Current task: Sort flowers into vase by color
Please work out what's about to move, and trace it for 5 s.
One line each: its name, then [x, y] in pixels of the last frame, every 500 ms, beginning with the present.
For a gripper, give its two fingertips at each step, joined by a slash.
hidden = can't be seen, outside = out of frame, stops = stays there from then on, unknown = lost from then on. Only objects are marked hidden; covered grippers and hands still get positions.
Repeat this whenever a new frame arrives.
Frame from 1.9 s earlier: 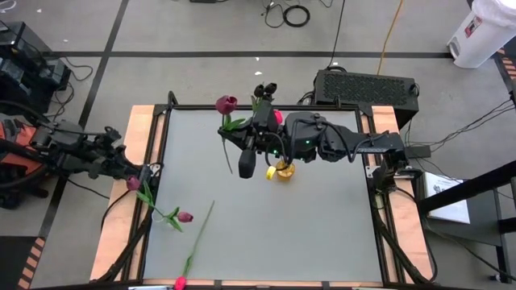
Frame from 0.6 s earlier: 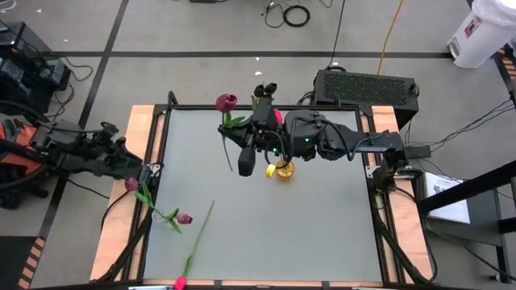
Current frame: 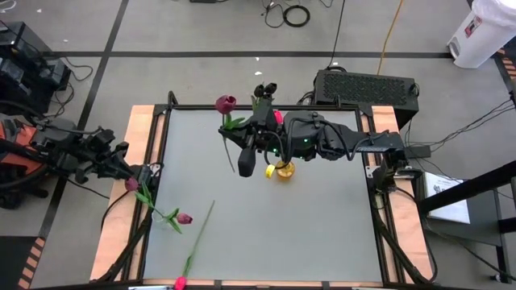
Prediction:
purple tulip: [228, 128] [228, 130] [228, 131] [228, 133] [228, 134] [228, 135] [228, 135] [222, 135] [214, 135] [199, 139] [193, 145]
robot's left gripper: [134, 175]/[131, 177] [136, 170]/[133, 173] [135, 171]/[132, 173] [140, 171]/[133, 176] [137, 180]/[130, 184] [136, 181]/[131, 186] [130, 188]/[123, 191] [125, 189]/[117, 190] [139, 171]/[132, 176] [150, 156]/[145, 163] [171, 161]/[166, 172]
robot's right gripper: [220, 128]/[220, 128] [221, 130]/[221, 130] [221, 131]/[221, 131] [222, 132]/[222, 132] [222, 135]/[222, 135] [222, 135]/[222, 135] [223, 136]/[223, 136] [223, 136]/[223, 136] [211, 134]/[211, 134] [190, 141]/[190, 141] [183, 146]/[183, 146]

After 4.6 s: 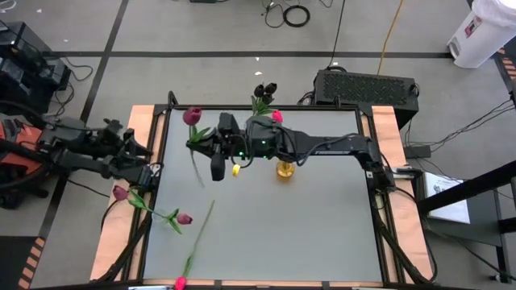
purple tulip: [195, 140] [193, 146] [191, 152] [190, 156] [190, 157] [190, 158] [191, 156] [191, 151] [187, 156] [180, 164] [181, 160]
robot's left gripper: [153, 155]/[149, 163] [173, 164]/[168, 174] [185, 167]/[179, 179] [198, 172]/[191, 184] [199, 171]/[193, 181] [196, 176]/[196, 177] [196, 177]/[196, 177] [199, 168]/[199, 169] [195, 174]/[195, 174] [184, 185]/[184, 186] [189, 173]/[189, 173]
robot's right gripper: [188, 142]/[188, 142] [183, 148]/[183, 148] [182, 160]/[182, 160] [183, 160]/[183, 160] [183, 160]/[183, 160] [183, 160]/[183, 160] [184, 161]/[185, 156] [202, 156]/[206, 145] [236, 151]/[241, 142] [235, 157]/[242, 151] [233, 174]/[240, 168]

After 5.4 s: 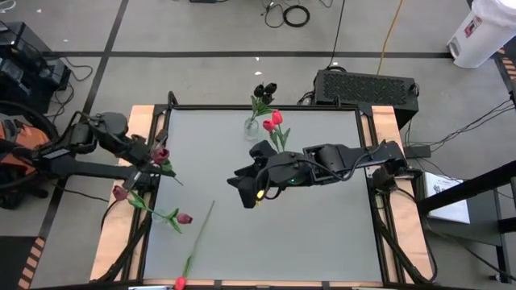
purple tulip: [164, 165] [158, 175] [158, 178] [158, 178] [162, 179] [168, 183] [169, 184] [169, 183] [170, 186] stops
robot's left gripper: [176, 176]/[176, 176] [167, 181]/[167, 181] [162, 187]/[162, 187] [160, 189]/[160, 189] [164, 191]/[164, 191] [166, 197]/[166, 197] [166, 197]/[166, 197] [170, 194]/[170, 194] [168, 198]/[168, 198] [170, 199]/[169, 199] [167, 201]/[166, 202]
robot's right gripper: [228, 180]/[235, 173] [225, 180]/[232, 173] [219, 185]/[226, 177] [218, 187]/[225, 179] [221, 187]/[228, 179] stops

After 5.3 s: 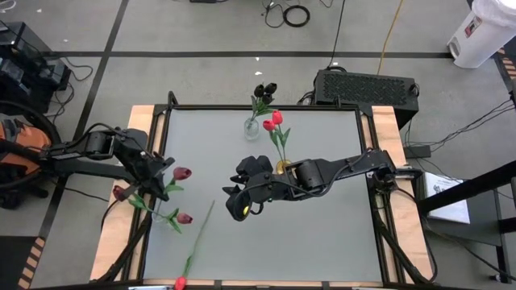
purple tulip: [170, 188] [172, 190] [173, 192] [173, 190] [174, 189] [176, 187] [178, 184] stops
robot's right gripper: [223, 188]/[230, 180] [223, 188]/[230, 180] [224, 188]/[231, 180] [224, 189]/[231, 180] [224, 189]/[231, 180] [224, 189]/[231, 180] [224, 192]/[230, 184] [216, 189]/[223, 181] [213, 182]/[220, 174] [212, 167]/[219, 161] [208, 161]/[217, 156]

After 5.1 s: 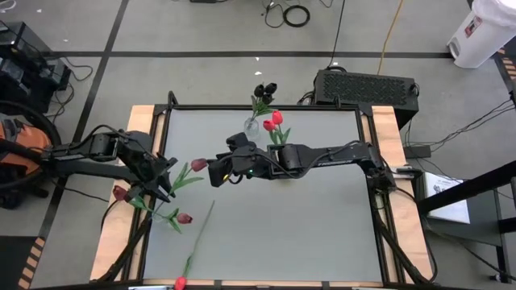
purple tulip: [181, 182] [180, 182] [180, 180] [181, 179] [186, 182] [186, 191] [184, 194] [182, 192] [181, 188] [180, 182] [176, 178]
purple tulip: [139, 204] [139, 204] [139, 204] [139, 204] [139, 204] [145, 199] [149, 197] stops
robot's left gripper: [174, 198]/[169, 203] [174, 198]/[169, 203] [175, 197]/[170, 202] [175, 197]/[170, 202] [175, 197]/[170, 202] [173, 199]/[172, 200] [174, 198]/[174, 199] [172, 198]/[172, 198] [170, 200]/[170, 200] [170, 197]/[170, 197] [165, 190]/[165, 190]
robot's right gripper: [208, 160]/[216, 156] [204, 162]/[212, 157] [202, 161]/[210, 156] [200, 161]/[207, 156] [199, 163]/[206, 158] [199, 163]/[206, 158] [199, 165]/[206, 160] [202, 166]/[209, 161] [204, 167]/[212, 162] [204, 167]/[212, 162] [205, 161]/[213, 156]

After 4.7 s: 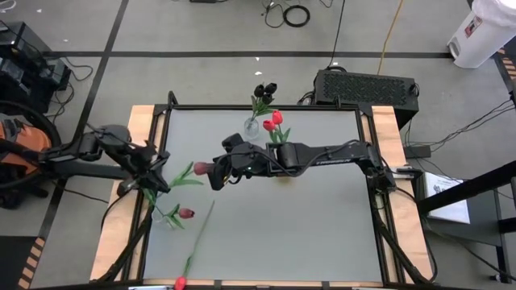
purple tulip: [179, 180] [174, 177] [166, 171] [161, 175] [157, 186] [161, 188] [169, 188] [174, 182] [175, 179] stops
robot's left gripper: [169, 193]/[169, 193] [164, 189]/[164, 189] [160, 187]/[160, 187] [153, 187]/[153, 187] [148, 196]/[148, 196] [152, 196]/[152, 196] [158, 196]/[158, 196] [162, 193]/[162, 193] stops
robot's right gripper: [205, 165]/[212, 160] [205, 161]/[213, 156] [206, 162]/[213, 157] [207, 158]/[214, 153] [203, 163]/[211, 158] [194, 172]/[201, 168] [185, 174]/[190, 168] [180, 183]/[185, 175] [179, 177]/[184, 169] [178, 171]/[183, 164] [179, 169]/[182, 165]

